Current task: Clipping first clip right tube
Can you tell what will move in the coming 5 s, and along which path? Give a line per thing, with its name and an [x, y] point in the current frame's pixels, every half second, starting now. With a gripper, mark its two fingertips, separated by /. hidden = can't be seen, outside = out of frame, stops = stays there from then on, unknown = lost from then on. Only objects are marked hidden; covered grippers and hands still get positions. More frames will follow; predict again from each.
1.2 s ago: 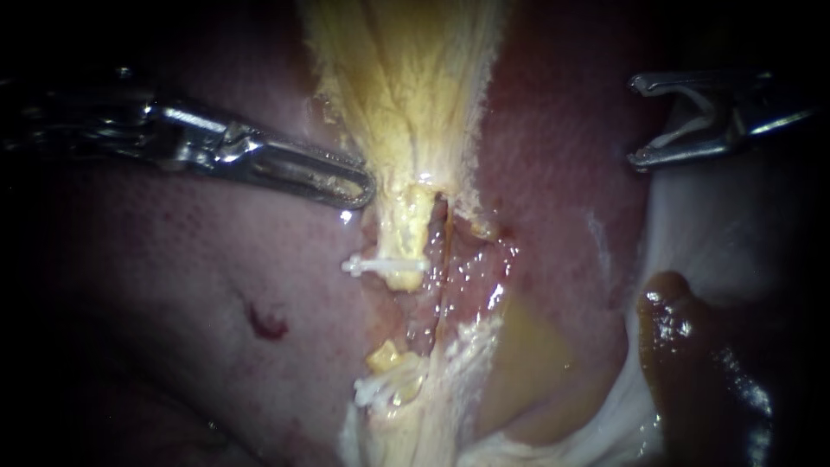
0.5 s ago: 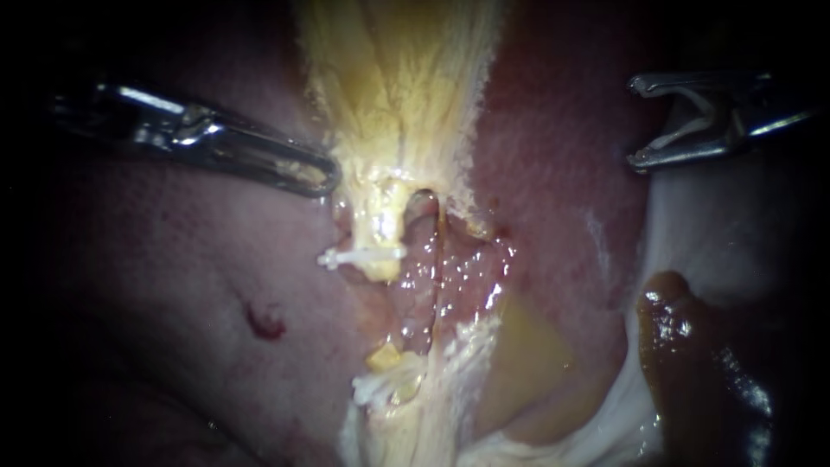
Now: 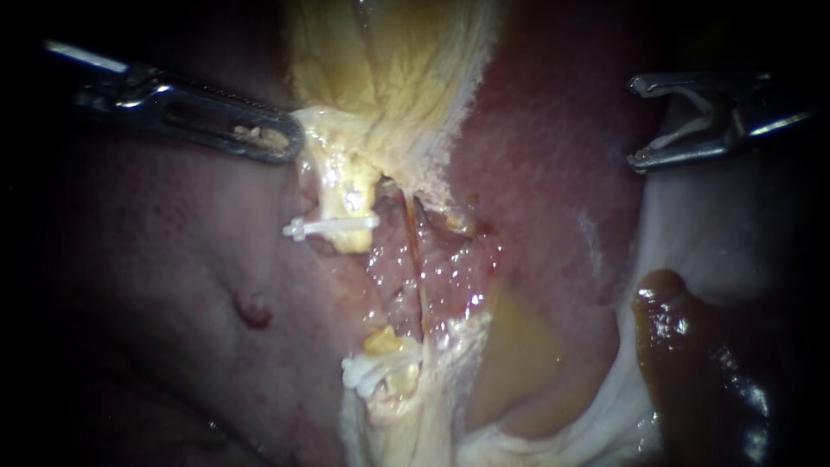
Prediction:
white surgical clip: [677, 121] [637, 162] [597, 203] [557, 245] [516, 285] [488, 302] [463, 313] [446, 321] [437, 326] [430, 330] [424, 337]
right gripper: [632, 84]/[629, 163] [590, 127]/[591, 206] [549, 169]/[552, 249] [508, 212]/[514, 291] [469, 255]/[475, 332] [445, 274]/[447, 347] [423, 287]/[423, 356] [403, 298]/[409, 365] [391, 306]/[399, 371] [383, 312]/[393, 376] [374, 320]/[386, 383]

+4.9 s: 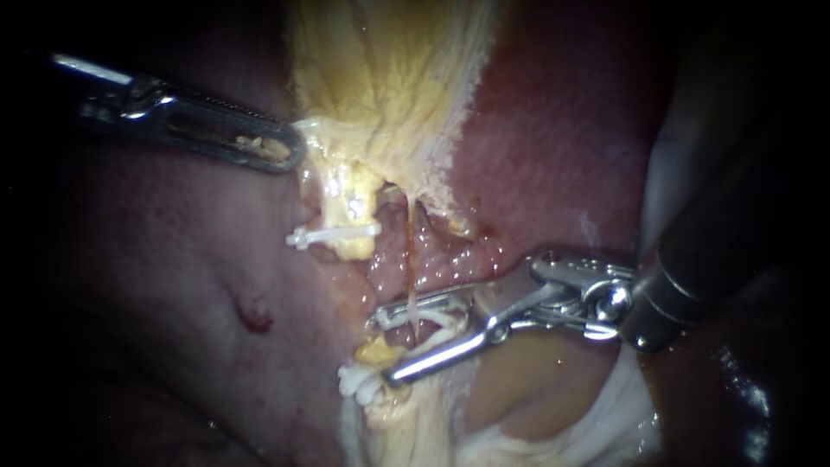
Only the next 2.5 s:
white surgical clip: [424, 333] [421, 353] [421, 357] [420, 362] [418, 360] [416, 355]
right gripper: [375, 317]/[386, 379] [368, 332]/[385, 398] [368, 339]/[386, 405] [367, 345]/[386, 411] [366, 351]/[380, 400] [364, 357]/[369, 376]

